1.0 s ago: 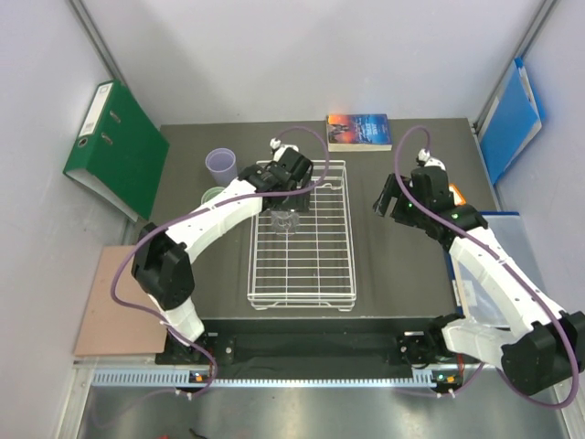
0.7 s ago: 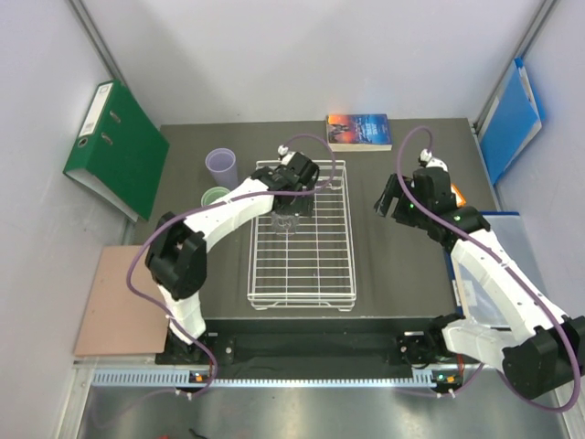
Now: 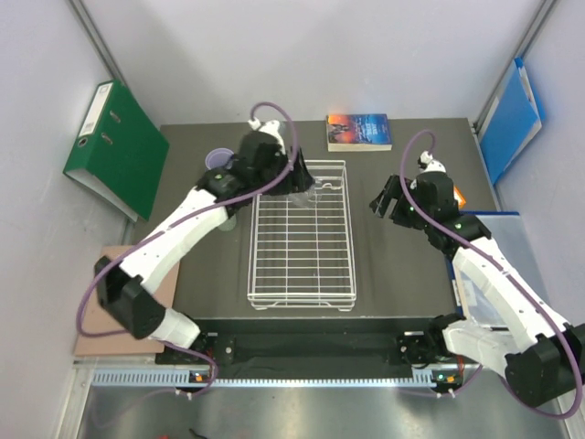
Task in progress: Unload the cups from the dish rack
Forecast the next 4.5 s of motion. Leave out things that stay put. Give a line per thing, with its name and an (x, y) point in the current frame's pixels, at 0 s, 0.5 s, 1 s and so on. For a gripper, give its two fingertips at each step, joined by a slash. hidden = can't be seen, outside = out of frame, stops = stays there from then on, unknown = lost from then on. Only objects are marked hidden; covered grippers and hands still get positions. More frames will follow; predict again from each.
clear plastic cup: (303, 194) (316, 192) (330, 190) (335, 177) (365, 182) (400, 189) (401, 194) (399, 196) hidden hidden
robot's left gripper: (288, 185)/(311, 182) (320, 188)/(326, 176) (331, 183)/(334, 171) (336, 178)/(339, 167) (278, 173)/(297, 155) (241, 195)/(268, 180) (238, 195)/(265, 181) (240, 196)/(268, 183) (233, 198)/(264, 188) (249, 208)/(282, 208)
robot's right gripper: (372, 205)/(396, 212) (353, 193)/(366, 194) (334, 186)/(344, 186) (333, 181)/(334, 181) (387, 153)/(388, 153) (388, 186)/(389, 187) (388, 192)/(389, 193) (385, 191)/(390, 193) (378, 157)/(409, 166) (367, 201)/(404, 200)

